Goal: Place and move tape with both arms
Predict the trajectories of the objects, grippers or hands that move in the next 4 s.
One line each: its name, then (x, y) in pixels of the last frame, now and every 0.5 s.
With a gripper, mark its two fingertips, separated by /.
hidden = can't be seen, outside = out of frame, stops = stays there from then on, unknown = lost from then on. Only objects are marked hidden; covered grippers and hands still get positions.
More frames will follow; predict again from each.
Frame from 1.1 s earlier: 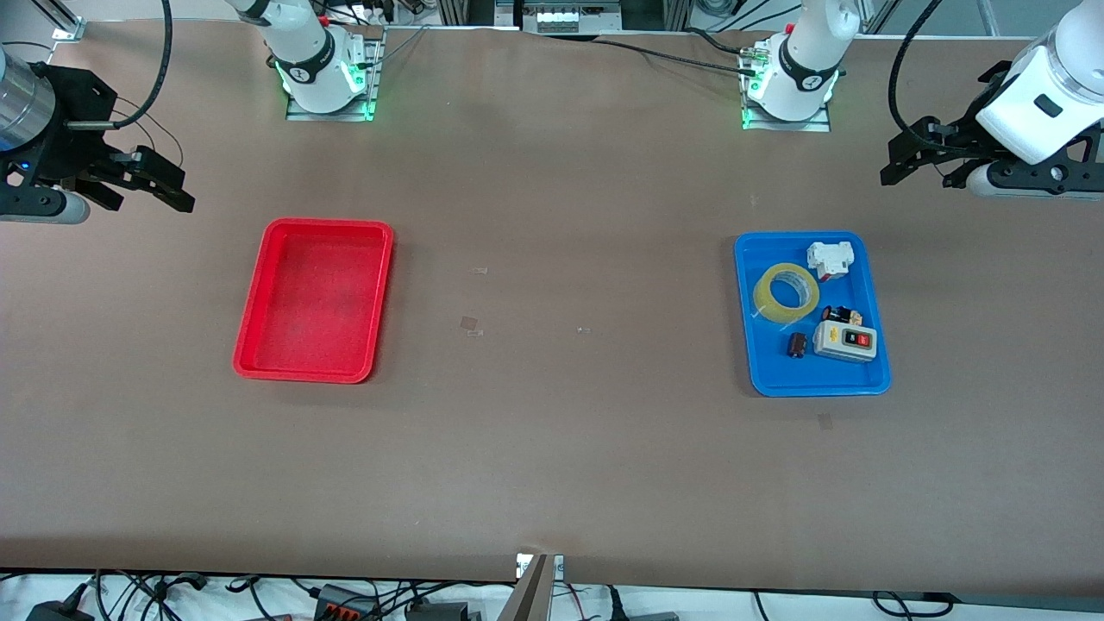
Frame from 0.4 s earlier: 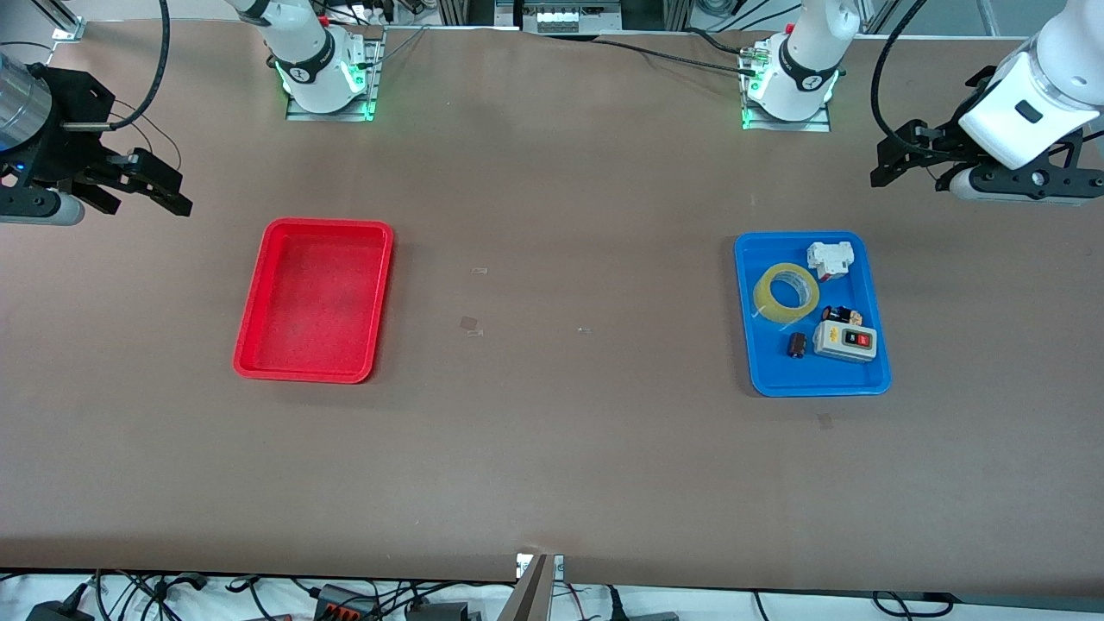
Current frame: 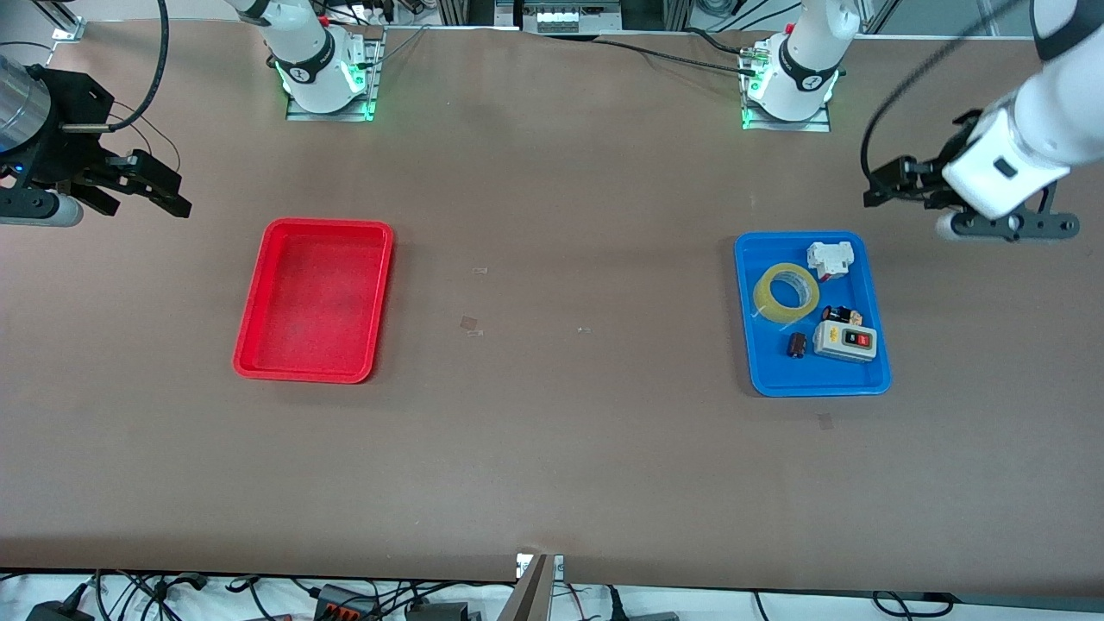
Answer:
yellow tape roll: (787, 293) (787, 293) (787, 293) (783, 295) (780, 299) (787, 301) (773, 283) (654, 248) (602, 273)
robot's left gripper: (874, 199)/(940, 201) (836, 263)/(890, 263) (787, 302)/(832, 301) (780, 307)/(823, 306) (793, 310)/(808, 309) (809, 303)/(822, 303) (791, 284)/(805, 284) (672, 248)/(685, 248) (617, 268)/(628, 268)

